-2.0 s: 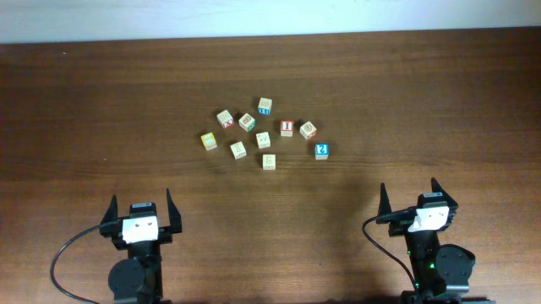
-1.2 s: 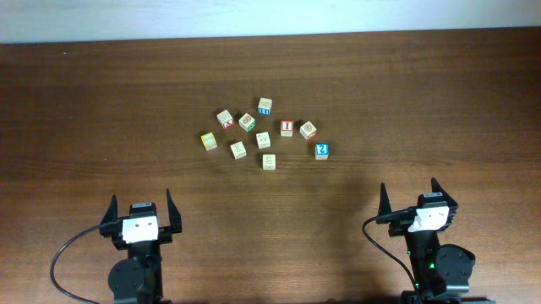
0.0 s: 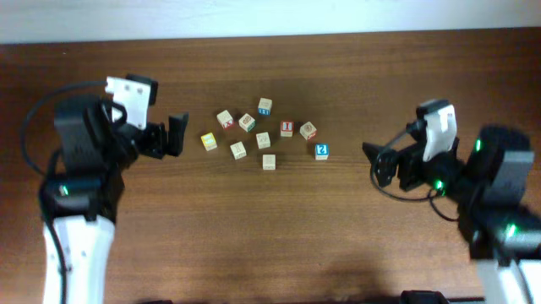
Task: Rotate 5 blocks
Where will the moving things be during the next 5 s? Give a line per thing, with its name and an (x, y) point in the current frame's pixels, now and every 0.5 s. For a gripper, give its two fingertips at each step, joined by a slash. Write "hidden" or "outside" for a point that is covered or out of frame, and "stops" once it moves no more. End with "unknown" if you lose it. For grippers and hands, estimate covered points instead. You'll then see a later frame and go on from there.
blue number 2 block: (321, 151) (321, 151) (321, 151) (321, 151) (316, 163) (308, 185) (307, 192) stops
wooden block with blue side: (265, 106) (265, 106) (265, 106) (265, 106) (265, 106) (265, 106) (265, 106) (265, 106) hidden hidden (290, 185)
robot's left gripper: (142, 104)/(189, 117) (154, 90)/(194, 97) stops
robot's right gripper: (365, 144)/(405, 125) (312, 121)/(341, 115) (306, 133)/(330, 131) (313, 143)/(331, 143) (315, 158)/(326, 159) (303, 184)/(314, 184) (296, 175)/(309, 175) (255, 87)/(279, 85) (258, 103)/(270, 103) (276, 82)/(283, 81) (286, 180)/(292, 180)

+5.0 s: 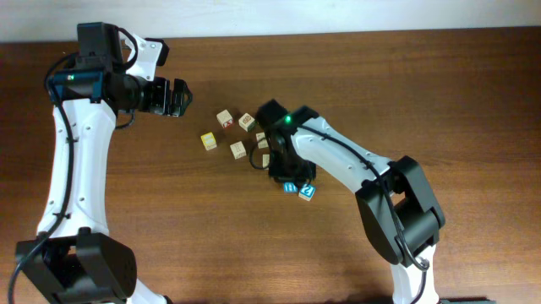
wooden block with green side: (247, 122) (247, 122) (247, 122) hidden hidden (274, 182) (275, 187) stops
plain wooden letter block: (238, 150) (238, 150) (238, 150) (238, 150) (238, 150) (238, 150) (238, 150) (238, 150) (238, 150) hidden (253, 162)
robot's right gripper: (286, 180)/(292, 180) (285, 186)/(298, 188) (251, 106)/(275, 104) (240, 124)/(258, 111) (244, 124)/(252, 120) (272, 147)/(280, 147) (271, 187)/(278, 187) (259, 174)/(279, 174) (224, 140)/(246, 134) (235, 153)/(245, 148) (255, 175)/(266, 171)

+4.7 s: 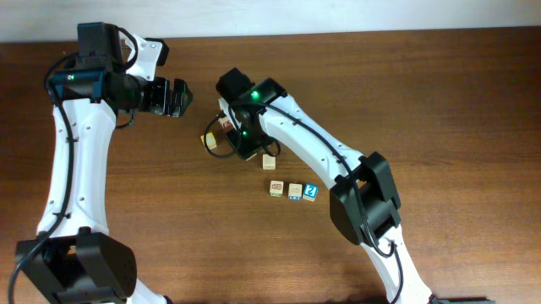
plain wooden letter block: (249, 153) (257, 171) (265, 187) (265, 187) (265, 187) (265, 187) (266, 187) stops
wooden block with red A side: (227, 122) (226, 121) (225, 119) (225, 119) hidden hidden hidden hidden (253, 185) (255, 188) (258, 191)
robot's right gripper: (242, 153)/(251, 147) (254, 186)/(264, 184) (252, 163)/(270, 162) (261, 121)/(281, 120) (227, 103)/(249, 96) (222, 119)/(234, 113) (252, 133)/(260, 131) (245, 184)/(256, 182) (237, 167)/(245, 166) (248, 181)/(248, 181) (230, 201)/(230, 201)

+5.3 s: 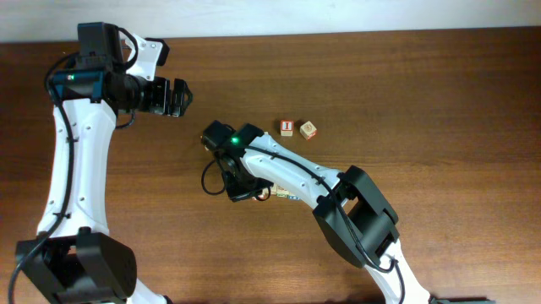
blue number 2 block: hidden (318, 195) (318, 195) (318, 195) (318, 195) (318, 195) (320, 196) (325, 197) (327, 197) (316, 192) (305, 187)
wooden block with blue side: (295, 192) (302, 192) (305, 193) (305, 193) (305, 193) (305, 193) (307, 193) (312, 195) (314, 195) (303, 192) (292, 188)
wooden block with green side: (282, 189) (290, 188) (294, 187) (294, 187) (294, 187) (294, 187) (296, 188) (301, 190) (303, 191) (292, 188) (280, 185)
plain wooden letter block: (270, 187) (279, 183) hidden hidden (283, 182) (283, 182) (285, 182) (289, 184) (291, 186) (280, 184) (268, 182)
wooden block with red A side: (260, 193) (266, 186) hidden hidden hidden hidden hidden hidden (278, 181) (267, 180) (255, 180)
robot's right gripper: (248, 195)/(248, 195) (258, 184)/(258, 184) (272, 163)/(273, 163) (264, 191)/(264, 191) (264, 187)/(264, 187) (268, 187)/(268, 187) (256, 167)/(256, 167) (269, 176)/(269, 176) (327, 167)/(327, 167) (338, 204)/(338, 204) (317, 189)/(318, 189)

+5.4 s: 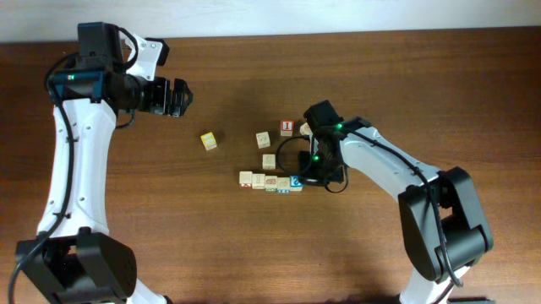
robot's right gripper: (304, 181)/(305, 181) (285, 150)/(286, 150) (241, 150)/(241, 150) (236, 168)/(236, 168) (240, 167)/(241, 167) (248, 173)/(248, 173) (244, 156)/(244, 156) (235, 167)/(235, 167) (234, 174)/(234, 174) (255, 155)/(256, 155) (288, 174)/(288, 174)

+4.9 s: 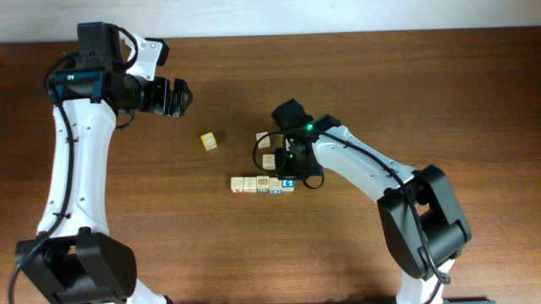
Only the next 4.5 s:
robot's left gripper: (154, 90)/(194, 96) (154, 90)/(194, 96) (154, 90)/(194, 96) (154, 90)/(194, 96) (154, 90)/(194, 96) (170, 91)/(183, 92) (216, 167)/(216, 167) (222, 178)/(222, 178) (233, 179)/(233, 179) (233, 182)/(233, 182)
robot's right gripper: (289, 174)/(289, 174) (287, 172)/(287, 172) (286, 174)/(286, 174) (286, 175)/(286, 175) (318, 103)/(348, 104) (339, 160)/(345, 161) (316, 174)/(316, 174) (315, 176)/(315, 177) stops

